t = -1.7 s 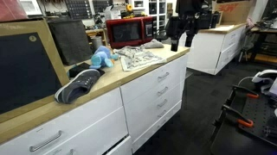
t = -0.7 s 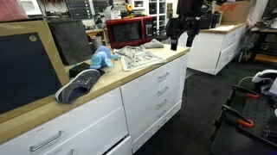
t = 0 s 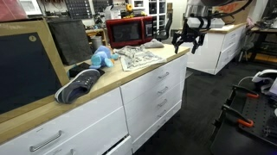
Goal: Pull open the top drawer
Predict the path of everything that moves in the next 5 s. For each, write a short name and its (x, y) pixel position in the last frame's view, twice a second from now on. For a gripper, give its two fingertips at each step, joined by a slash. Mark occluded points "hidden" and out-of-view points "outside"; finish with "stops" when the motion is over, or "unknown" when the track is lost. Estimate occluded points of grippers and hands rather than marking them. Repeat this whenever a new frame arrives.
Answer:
gripper: (192, 53)/(176, 53) (189, 59)/(175, 57) (185, 62)/(172, 60) (184, 62)/(171, 60) (183, 64)/(171, 59) (184, 77)/(174, 70) (180, 78)/(171, 71) (172, 75)/(164, 68) (171, 79)/(163, 72) stops

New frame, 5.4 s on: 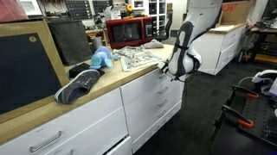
gripper: (171, 80)/(163, 73) (171, 86)/(161, 80) (171, 82)/(160, 76) (170, 78)/(162, 74) (173, 77)/(169, 75) (177, 80)/(168, 75) (174, 78)/(167, 74) (168, 74)/(164, 71) (170, 74)/(165, 71) (170, 75)/(169, 75) (172, 80)/(168, 77)

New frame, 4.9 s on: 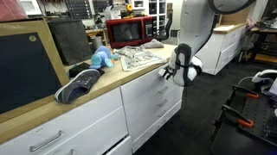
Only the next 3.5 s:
gripper: (171, 79)/(168, 77) (175, 81)/(167, 76) (173, 77)/(164, 70) (175, 78)/(166, 71) (176, 80)/(167, 74) (175, 80)/(166, 74) (171, 79)/(161, 73) (173, 81)/(162, 76)

